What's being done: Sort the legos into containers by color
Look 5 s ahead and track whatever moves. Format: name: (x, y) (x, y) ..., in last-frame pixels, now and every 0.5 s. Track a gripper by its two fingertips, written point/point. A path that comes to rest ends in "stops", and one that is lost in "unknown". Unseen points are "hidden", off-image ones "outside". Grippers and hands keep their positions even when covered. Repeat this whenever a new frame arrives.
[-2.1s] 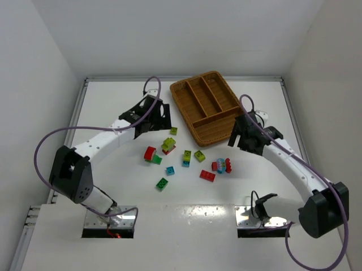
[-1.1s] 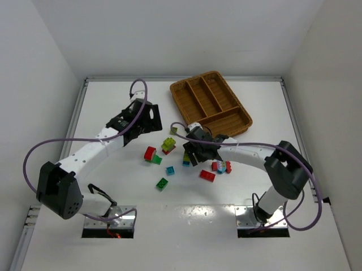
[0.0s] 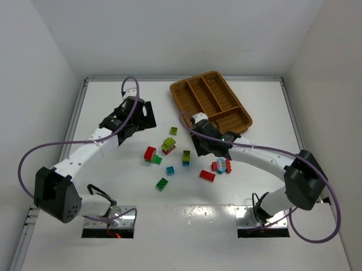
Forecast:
lime square brick: (187, 155) (187, 155) (187, 155) (187, 155) (187, 155) (186, 153) (186, 131) (180, 139) (178, 140) (185, 132) (202, 113)
long blue brick: (186, 160) (186, 160) (186, 160) (186, 160) (186, 160) (185, 157) (182, 137) (178, 147) (176, 146) (175, 142) (173, 131)
robot's left gripper: (131, 124)/(151, 121) (124, 127)/(143, 120) (123, 128)/(143, 122) (119, 129)/(139, 123) (119, 131)/(139, 125) (123, 131)/(143, 127) (163, 133)/(169, 138) (172, 140)/(171, 146) (177, 143)/(176, 146) (176, 141)/(176, 143) (170, 130)/(173, 131)
robot's right gripper: (198, 149)/(204, 146) (209, 108)/(215, 109) (204, 103)/(215, 104) (183, 155)/(201, 153) (182, 158)/(192, 157) (182, 154)/(188, 153) (184, 136)/(187, 135) (181, 144)/(182, 142) (179, 144)/(180, 143) (180, 142)/(182, 140) (199, 119)/(204, 120)

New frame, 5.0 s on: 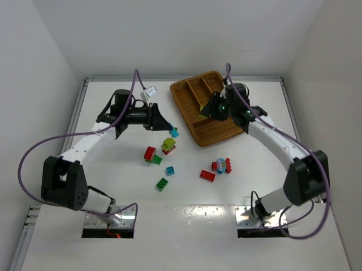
lime square brick: (203, 112) (207, 100) (204, 100) stops
long blue brick: (173, 131) (167, 123) (175, 110) (187, 103) (190, 106) stops
long red brick: (208, 176) (208, 176) (208, 176) (208, 176) (208, 176) (208, 176) (208, 176) hidden hidden (220, 104) (218, 93)
robot's left gripper: (169, 127)/(172, 127) (162, 119)/(168, 118) (172, 106)/(178, 105) (185, 102)/(196, 99) (176, 100)/(191, 99) (160, 128)/(176, 127) (155, 124)/(170, 122) (155, 124)/(170, 122) (137, 119)/(153, 114) (132, 119)/(148, 113) (127, 121)/(145, 115)
robot's right gripper: (202, 113)/(207, 114) (205, 97)/(212, 100) (212, 101)/(224, 105) (226, 123)/(241, 129) (220, 158)/(232, 160) (208, 170)/(221, 169) (199, 178)/(213, 172) (204, 181)/(209, 179) (210, 122)/(216, 122) (222, 94)/(227, 96) (220, 92)/(230, 95)

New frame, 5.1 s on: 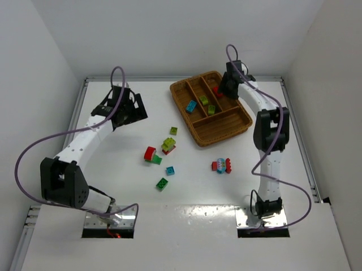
small blue brick: (170, 171) (170, 171) (170, 171) hidden hidden (197, 113) stops
dark green brick: (162, 184) (162, 184) (162, 184) (162, 184) (162, 184) (162, 184) (162, 184) hidden hidden hidden (224, 124)
robot's left gripper: (127, 121)/(145, 115) (107, 130)/(124, 121) (111, 131)/(127, 122) (111, 130)/(128, 121) (110, 130)/(126, 121) (110, 130)/(127, 121) (110, 131)/(127, 123) (109, 131)/(126, 123) (108, 132)/(125, 124) (108, 133)/(125, 125) (112, 134)/(129, 126)
robot's right gripper: (220, 94)/(229, 97) (167, 166)/(182, 160) (167, 175)/(179, 169) (174, 165)/(179, 163) (198, 107)/(203, 107) (192, 108)/(203, 109) (165, 176)/(179, 165) (161, 192)/(173, 177) (160, 186)/(166, 178) (191, 134)/(200, 132) (221, 124)/(230, 126)

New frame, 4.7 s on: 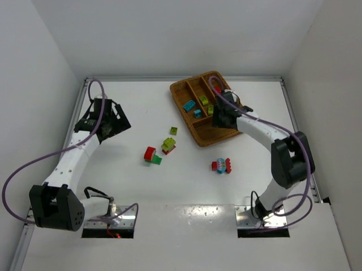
small lime brick: (174, 131) (174, 131) (174, 131) (174, 131) (174, 131) hidden hidden hidden (212, 104) stops
robot's left gripper: (110, 134)/(127, 126) (113, 134)/(130, 126) (114, 133)/(131, 127) (115, 134)/(132, 128) (114, 135)/(132, 129) (115, 135)/(132, 130) (115, 135)/(132, 129) (116, 132)/(133, 126) (117, 132)/(134, 126) (113, 131)/(131, 125) (113, 132)/(131, 125)
robot's right gripper: (215, 124)/(224, 125) (220, 121)/(228, 122) (211, 119)/(223, 120) (169, 136)/(183, 135) (167, 132)/(178, 132) (172, 126)/(178, 127) (205, 95)/(210, 96) (204, 97)/(214, 100) (166, 139)/(179, 132) (166, 147)/(176, 140) (164, 143)/(171, 138)

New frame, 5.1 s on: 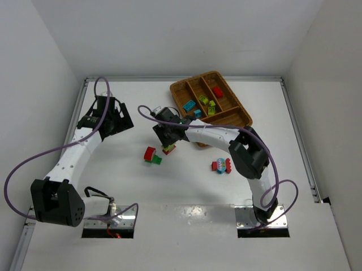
lime square brick: hidden (173, 139) (182, 131) (184, 131) (185, 132) (195, 121) (203, 107) (205, 106) (206, 107) hidden hidden
long lime brick: (168, 145) (172, 142) (181, 134) (181, 135) (180, 136) (179, 137) (172, 133) (166, 125) (161, 119) (162, 116) hidden
flat red brick with green piece: (169, 149) (172, 147) (177, 141) (175, 143) (175, 143) (174, 143) (168, 139) (163, 132) (161, 126) (161, 123) (163, 126)
robot's left gripper: (113, 132)/(131, 125) (121, 131)/(139, 128) (162, 132)/(176, 140) (172, 132)/(185, 141) (177, 134)/(182, 137) (179, 132)/(184, 135) (172, 129)/(177, 132) (164, 121)/(170, 122) (158, 116)/(164, 115) (157, 114)/(163, 112) (160, 117)/(166, 115)
robot's right gripper: (164, 143)/(171, 139) (170, 138)/(175, 135) (182, 128)/(186, 128) (179, 131)/(183, 131) (178, 131)/(181, 132) (192, 119)/(195, 121) (201, 107)/(205, 109) (203, 94)/(214, 100) (199, 109)/(211, 112) (168, 126)/(181, 125) (163, 122)/(173, 121)

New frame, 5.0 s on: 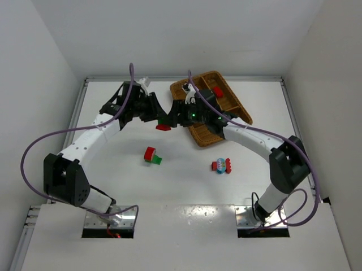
long lime brick: hidden hidden hidden (158, 117) (160, 118) (162, 121) (195, 102) (209, 94) (204, 98) (207, 102) (207, 102)
flat red brick with green piece: (163, 126) (162, 126) (162, 127) (162, 130) (175, 164) stops
robot's left gripper: (160, 117)/(166, 115) (160, 117)/(166, 116) (158, 117)/(164, 115) (158, 115)/(164, 113) (156, 116)/(162, 114) (161, 121)/(167, 119) (197, 99)/(202, 98) (206, 94)/(211, 93) (202, 92)/(214, 88) (140, 97)/(158, 91) (130, 116)/(148, 110)
robot's right gripper: (163, 122)/(173, 121) (162, 122)/(170, 121) (160, 121)/(165, 121) (160, 122)/(165, 122) (167, 129)/(172, 129) (194, 133)/(206, 134) (230, 126)/(243, 132) (236, 132)/(250, 138) (232, 133)/(246, 138) (180, 162)/(196, 156) (172, 172)/(186, 165)

